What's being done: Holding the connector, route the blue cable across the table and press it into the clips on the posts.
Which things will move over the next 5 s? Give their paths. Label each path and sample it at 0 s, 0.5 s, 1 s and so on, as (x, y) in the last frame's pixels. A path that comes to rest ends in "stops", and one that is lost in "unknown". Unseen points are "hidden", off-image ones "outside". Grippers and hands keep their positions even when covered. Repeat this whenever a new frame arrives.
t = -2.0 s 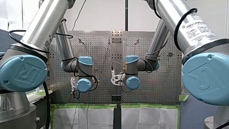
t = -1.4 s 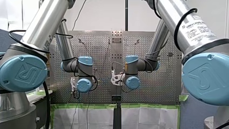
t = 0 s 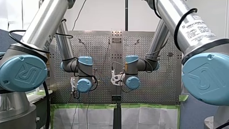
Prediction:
blue cable with connector: (88, 100) (88, 100) (88, 100) (88, 99) (87, 99) (84, 97) (81, 93) (81, 88) (81, 82) (79, 78) (78, 75)
robot's left gripper: (93, 78) (93, 78) (93, 78) (93, 78) (93, 78) (89, 75) (88, 71) (85, 64) (82, 54) (80, 49) (79, 47)
robot's right gripper: (122, 77) (122, 77) (122, 77) (122, 77) (122, 77) (121, 81) (121, 84) (114, 68) (109, 50) (106, 48) (104, 43)

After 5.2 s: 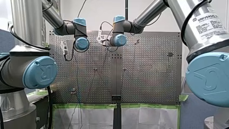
blue cable with connector: (78, 74) (77, 73) (75, 73) (74, 73) (72, 74) (71, 74) (70, 75) (71, 74) (73, 74) (74, 73) (74, 72)
robot's left gripper: (78, 44) (75, 40) (75, 37) (72, 38) (73, 40) (73, 42) (73, 44) (72, 47) (73, 47) (74, 43) (78, 37)
robot's right gripper: (104, 43) (100, 44) (99, 41) (98, 39) (98, 42) (99, 40) (99, 40) (100, 41) (100, 43) stops

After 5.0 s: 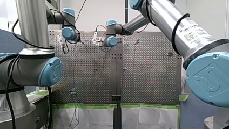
blue cable with connector: (74, 72) (75, 72) (75, 73) (75, 73) (76, 74) (76, 74) (74, 75) (71, 76) (74, 75) (78, 75) (81, 75)
robot's left gripper: (78, 37) (83, 39) (85, 41) (86, 43) (86, 43) (86, 46) (85, 48) (86, 56) (87, 63) (88, 68) (90, 69)
robot's right gripper: (100, 44) (100, 44) (100, 44) (100, 44) (101, 45) (102, 47) (103, 53) (105, 59) (106, 66) (108, 69) (110, 70)

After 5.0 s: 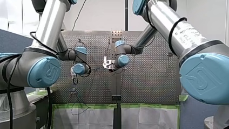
robot's left gripper: (90, 69) (90, 71) (90, 67) (87, 67) (87, 69) (87, 70) (92, 64) (100, 66) (101, 68) stops
robot's right gripper: (110, 69) (112, 70) (115, 68) (117, 67) (117, 68) (116, 68) (116, 69) (116, 66) (116, 67) stops

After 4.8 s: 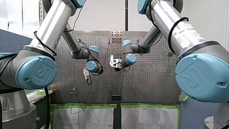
blue cable with connector: (83, 73) (84, 73) (84, 73) (84, 73) (84, 73) (84, 71) (85, 69) (86, 68) (86, 67) stops
robot's left gripper: (101, 69) (101, 69) (102, 69) (102, 70) (101, 66) (101, 64) (101, 57) (100, 46) (101, 44) (101, 43) (102, 42)
robot's right gripper: (116, 69) (117, 69) (117, 68) (117, 68) (118, 67) (117, 56) (118, 48) (119, 41) (120, 39) (121, 39) (122, 39)

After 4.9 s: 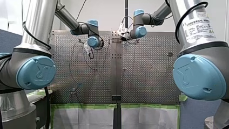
robot's left gripper: (102, 42) (103, 44) (103, 45) (103, 46) (104, 45) (105, 40) (112, 35) (116, 36) (116, 38) stops
robot's right gripper: (122, 38) (124, 41) (127, 41) (127, 42) (127, 43) (129, 40) (130, 41) stops

